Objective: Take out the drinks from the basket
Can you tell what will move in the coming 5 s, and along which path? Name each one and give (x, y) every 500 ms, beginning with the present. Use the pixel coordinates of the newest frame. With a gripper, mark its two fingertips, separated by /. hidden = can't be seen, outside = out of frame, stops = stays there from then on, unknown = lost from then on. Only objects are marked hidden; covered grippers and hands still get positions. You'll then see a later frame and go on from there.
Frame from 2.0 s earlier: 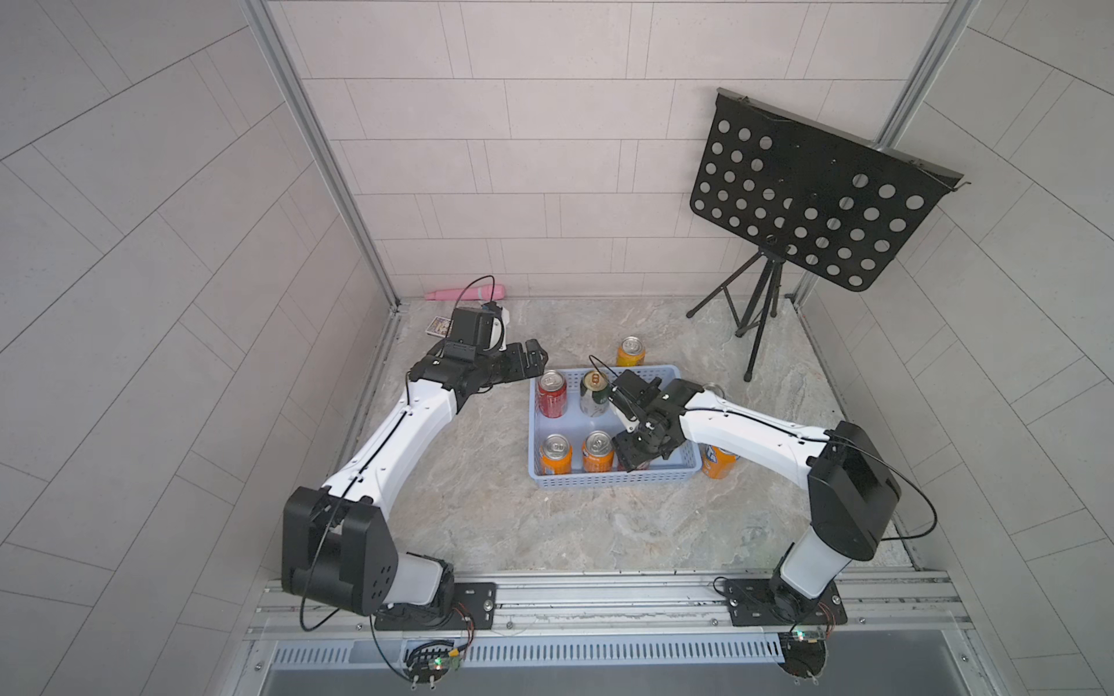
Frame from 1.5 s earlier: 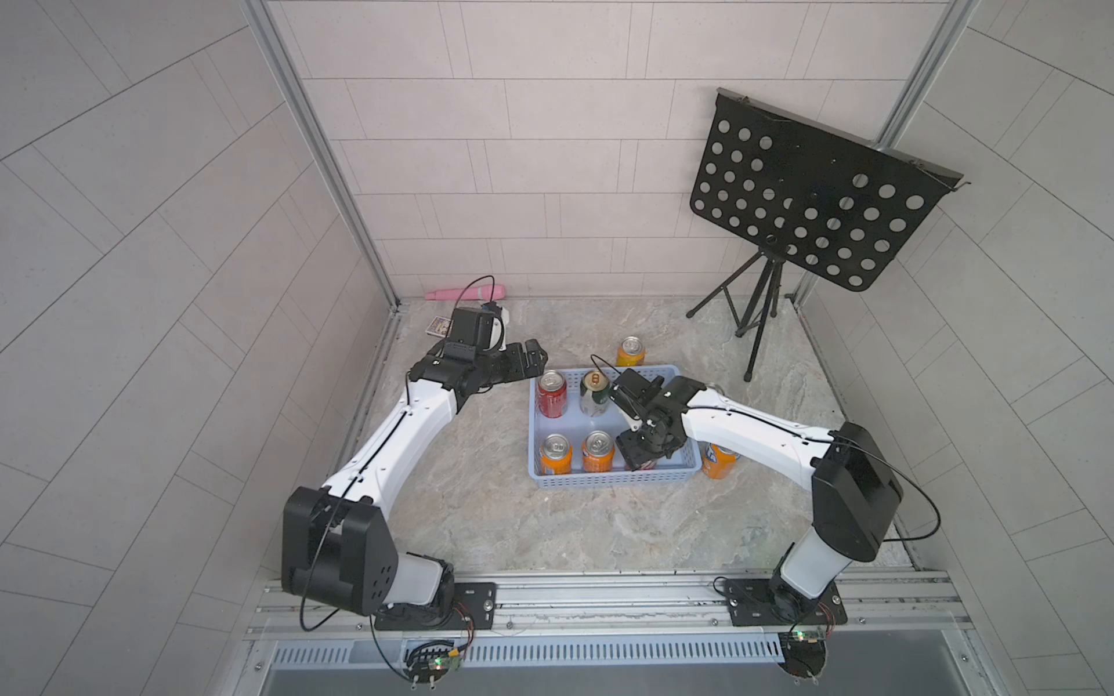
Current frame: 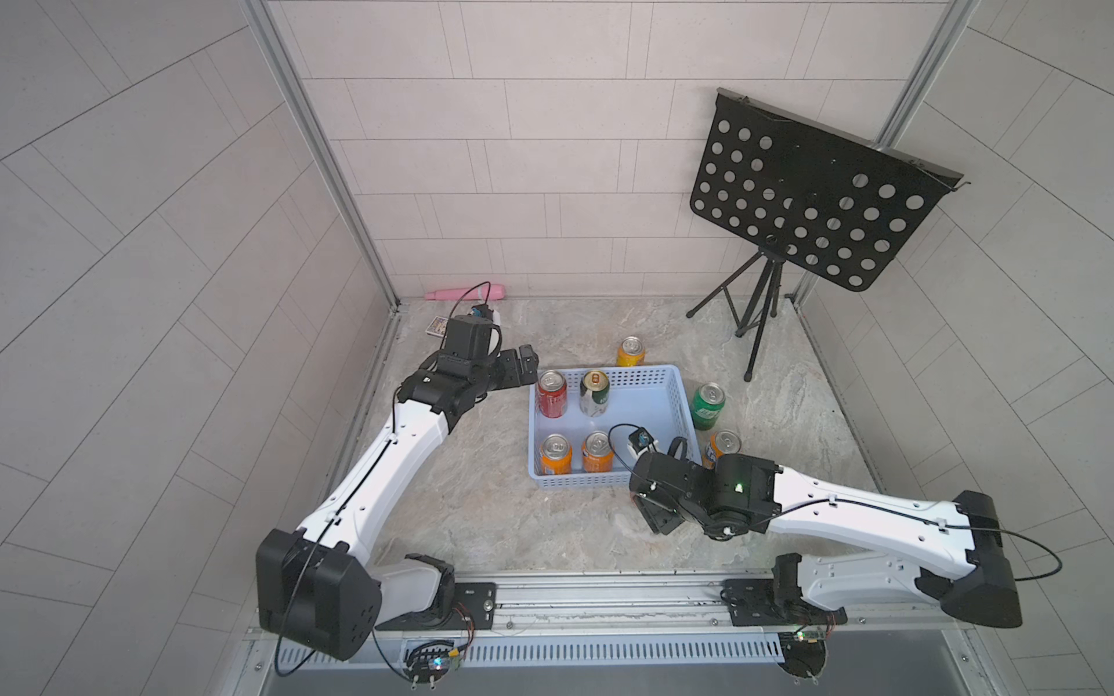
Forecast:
left gripper: (529, 348)/(536, 371) (529, 348)/(536, 371) (529, 348)/(536, 371) (529, 349)/(536, 372) (524, 348)/(531, 370) (501, 340)/(512, 360) stops
right gripper: (649, 527)/(672, 522) (642, 539)/(665, 536) (634, 543)/(656, 539) (627, 539)/(653, 533) (628, 503)/(651, 506) (640, 408)/(654, 430) (614, 398)/(635, 412) (587, 387)/(615, 394) (577, 385)/(607, 388) stops

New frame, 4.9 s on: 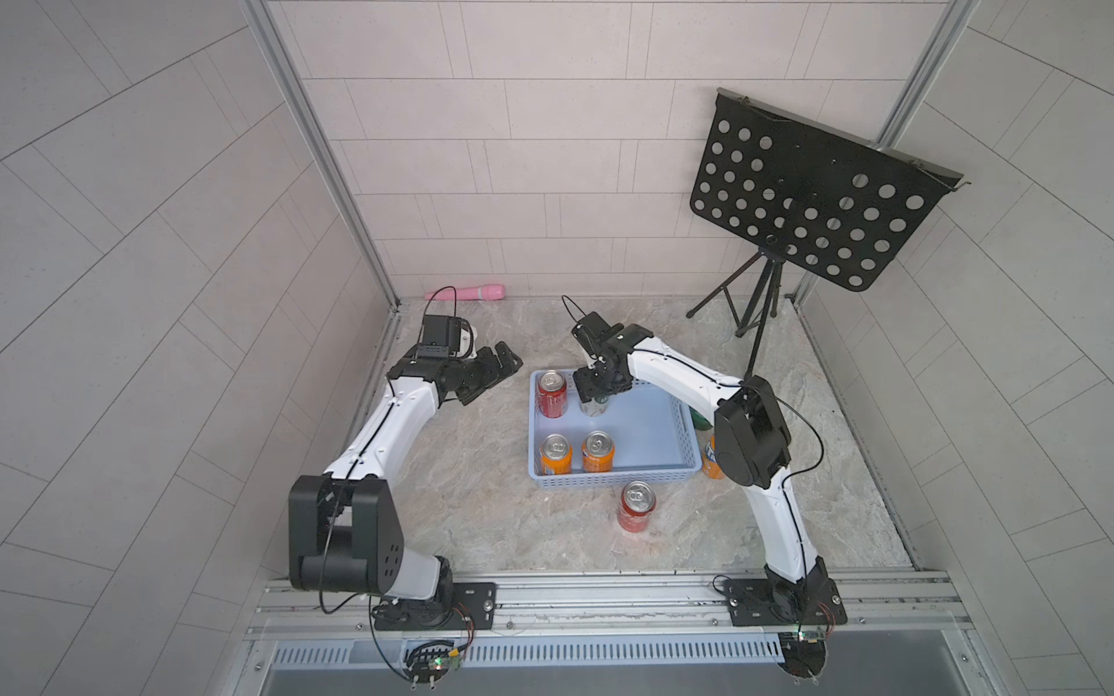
green and white can with gold top: (594, 393) hidden hidden hidden (590, 350) (588, 351) (587, 355) (587, 355) (587, 355) (587, 355) hidden
left gripper: (503, 345)/(520, 364) (502, 343)/(519, 362) (501, 342)/(517, 360) (500, 341)/(515, 358) (501, 318)/(520, 338) (507, 317)/(526, 336) (505, 317)/(524, 336) (505, 318)/(524, 337) (505, 320)/(524, 337) (505, 321)/(523, 340) (497, 325)/(513, 345)
right gripper: (581, 393)/(607, 391) (581, 375)/(606, 375) (580, 356)/(605, 359) (580, 338)/(604, 343) (576, 350)/(602, 348) (574, 353)/(601, 351) (573, 358)/(599, 355) (571, 358)/(600, 355) (570, 358)/(602, 355) (571, 348)/(602, 346) (570, 353)/(596, 358)

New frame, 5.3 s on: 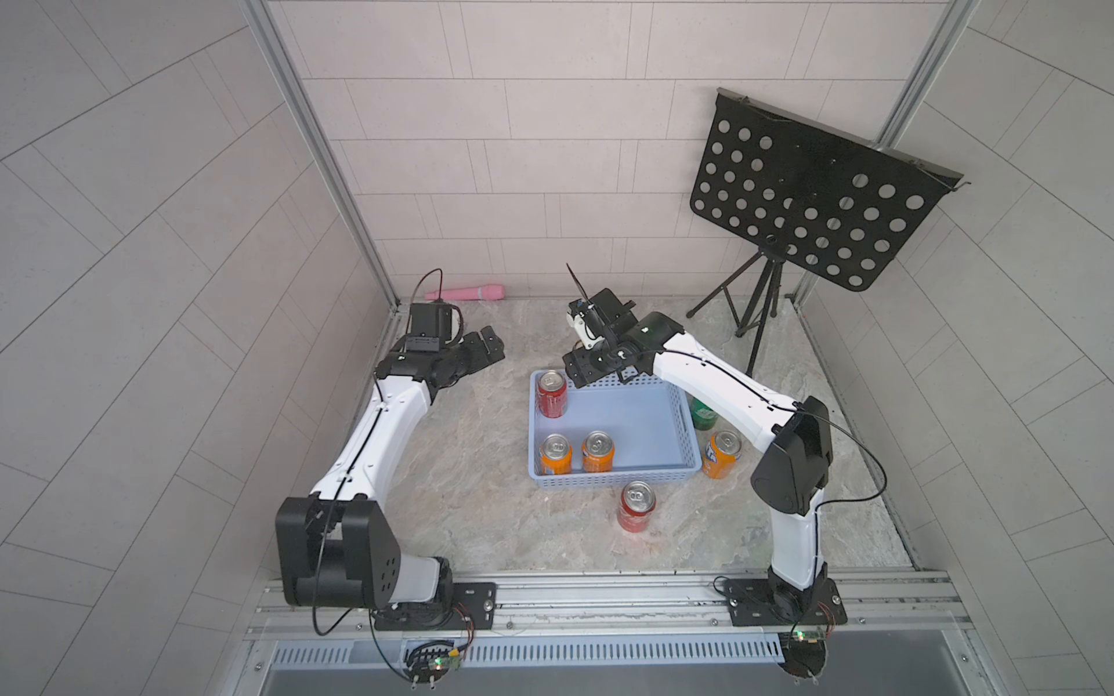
red cola can: (552, 393) (552, 393) (552, 393) (552, 393) (552, 393) (552, 393) (555, 396) (558, 393) (552, 373) (531, 362) (510, 374)
left gripper: (489, 329)/(503, 350) (480, 332)/(494, 353) (476, 334)/(490, 355) (478, 334)/(493, 354) (478, 334)/(494, 353) (477, 332)/(493, 353) (476, 332)/(492, 353) (476, 333)/(492, 353) (475, 335)/(492, 353) (468, 337)/(486, 353) (453, 340)/(471, 357)
right gripper: (567, 367)/(588, 379) (554, 377)/(574, 392) (543, 384)/(565, 397) (536, 388)/(564, 395) (534, 391)/(564, 393) (537, 393)/(564, 393) (541, 395)/(567, 394) (544, 390)/(570, 390) (542, 367)/(564, 373) (523, 353)/(541, 365) (501, 364)/(519, 378)

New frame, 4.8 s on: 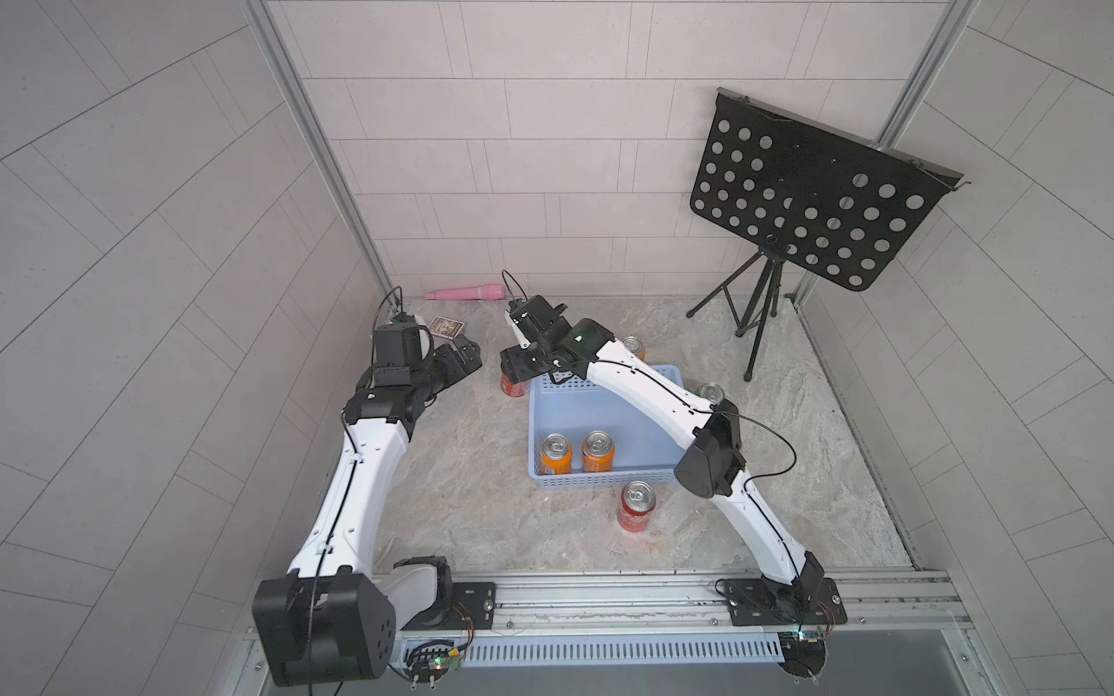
red cola can: (513, 372) (505, 376) (501, 398) (508, 398) stops
left gripper: (463, 338)/(480, 353) (437, 345)/(456, 364) (432, 345)/(453, 364) (428, 345)/(451, 364) (428, 346)/(451, 364) (430, 345)/(452, 364) (433, 345)/(454, 361) (435, 345)/(456, 360) (449, 343)/(469, 358) (472, 351)/(490, 365) (475, 366)/(492, 377)
right gripper: (505, 362)/(522, 376) (496, 367)/(515, 381) (489, 397)/(512, 402) (495, 397)/(518, 401) (498, 403)/(522, 405) (493, 404)/(524, 404) (488, 390)/(515, 396) (506, 377)/(526, 392) (555, 386)/(570, 407) (605, 406)/(620, 429) (621, 429)/(638, 452)

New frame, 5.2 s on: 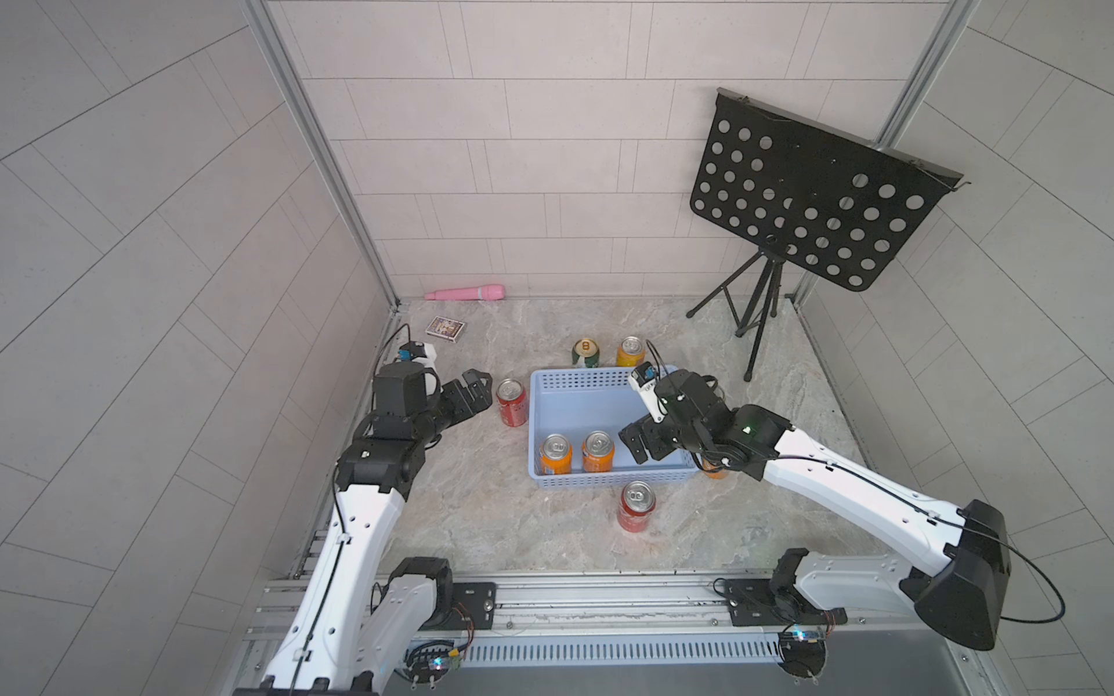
orange soda can: (597, 452) (597, 452) (597, 452) (597, 452) (597, 452) (597, 452) (602, 445) (604, 430) (598, 437) (592, 471) (597, 489)
left gripper: (473, 371)/(491, 381) (481, 378)/(498, 392) (484, 379)/(501, 393) (488, 380)/(504, 395) (489, 381)/(505, 397) (489, 381)/(505, 397) (487, 375)/(505, 387) (500, 371)/(519, 382) (508, 375)/(526, 387) (501, 384)/(517, 398) (495, 391)/(510, 406)
right gripper: (623, 437)/(641, 459) (614, 451)/(634, 472) (592, 454)/(613, 470) (584, 455)/(607, 469) (583, 458)/(606, 472) (587, 456)/(607, 470) (592, 443)/(611, 459) (596, 428)/(615, 447) (591, 441)/(611, 462) (584, 479)/(606, 502) (581, 504)/(603, 526)

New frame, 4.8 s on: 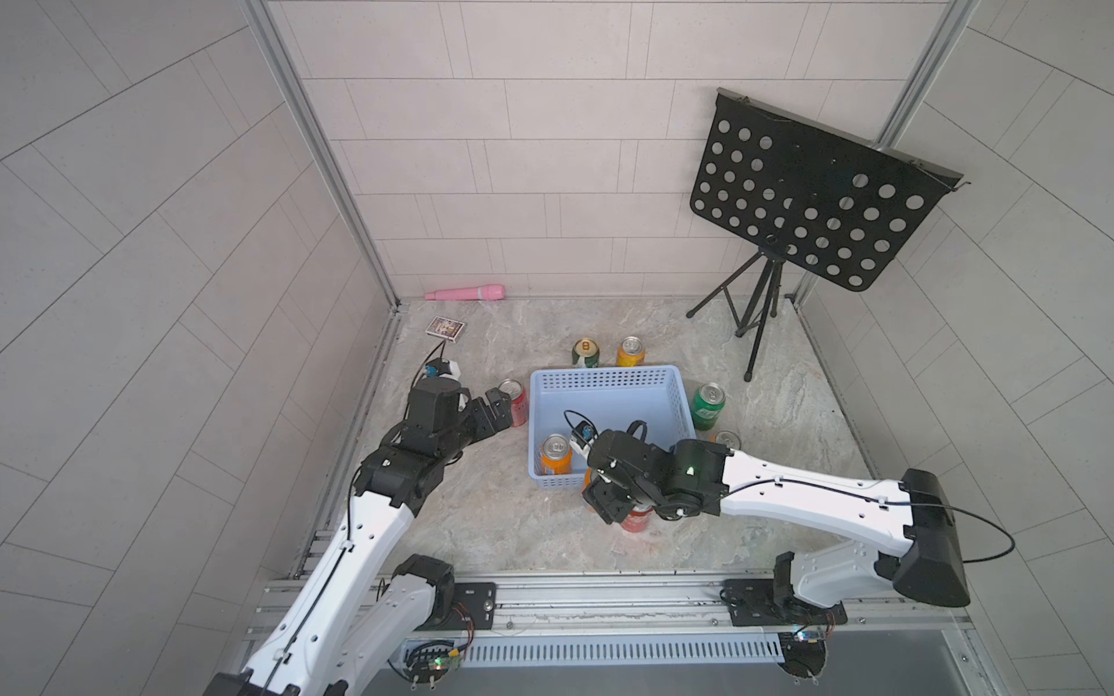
orange soda can: (597, 489) hidden hidden hidden hidden hidden (574, 508) stops
left gripper: (496, 390)/(512, 404) (494, 392)/(507, 408) (493, 393)/(505, 411) (493, 393)/(505, 411) (492, 393)/(505, 412) (489, 393)/(502, 413) (486, 394)/(499, 418) (485, 401)/(496, 426) (475, 401)/(486, 427) (467, 396)/(479, 422) (467, 393)/(480, 420)
right gripper: (587, 498)/(607, 520) (575, 512)/(598, 533) (565, 521)/(589, 542) (559, 522)/(585, 543) (551, 525)/(577, 546) (550, 516)/(575, 538) (566, 472)/(586, 497) (574, 430)/(590, 458) (556, 435)/(573, 460) (543, 443)/(563, 465) (537, 452)/(559, 471)

